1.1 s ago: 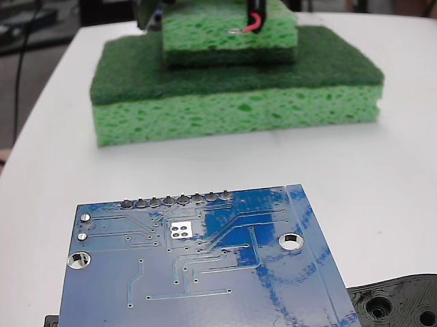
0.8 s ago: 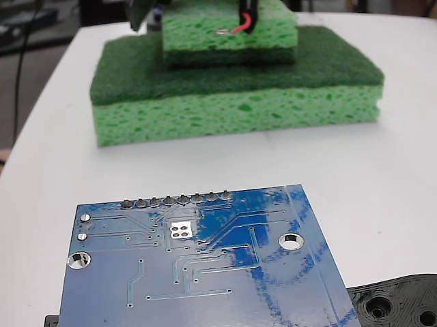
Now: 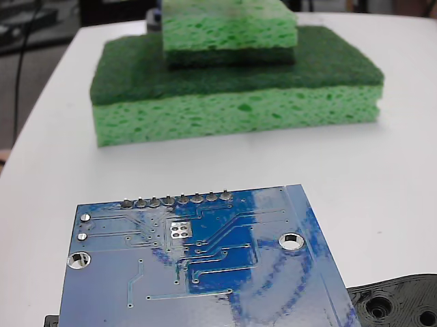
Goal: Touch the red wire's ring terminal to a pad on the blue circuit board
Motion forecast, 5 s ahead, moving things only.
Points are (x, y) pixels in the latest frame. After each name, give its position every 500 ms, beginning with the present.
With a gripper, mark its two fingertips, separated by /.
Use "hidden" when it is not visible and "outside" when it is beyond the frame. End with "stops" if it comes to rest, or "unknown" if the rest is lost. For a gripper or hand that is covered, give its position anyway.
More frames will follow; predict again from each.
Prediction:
red wire with ring terminal: hidden hidden (199, 15) (215, 115) (208, 153) (198, 173) (199, 185) (211, 145) (232, 72) (241, 43) (247, 25)
black robot gripper: outside outside (31, 48)/(201, 12) (27, 135)/(206, 85) (27, 166)/(200, 114) (30, 182)/(194, 131) (33, 192)/(194, 140) (33, 156)/(204, 109) (32, 90)/(222, 52) (62, 60)/(236, 33) (100, 39)/(248, 23)

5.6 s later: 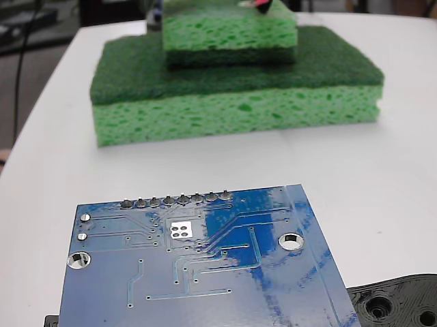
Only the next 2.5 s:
red wire with ring terminal: (254, 3) (249, 11) (245, 18) (247, 24) (260, 24) (270, 25)
black robot gripper: (145, 13)/(264, 12) (143, 17)/(259, 19) (140, 22)/(254, 26) (142, 25)/(255, 30) (149, 28)/(264, 30) (156, 29)/(272, 31)

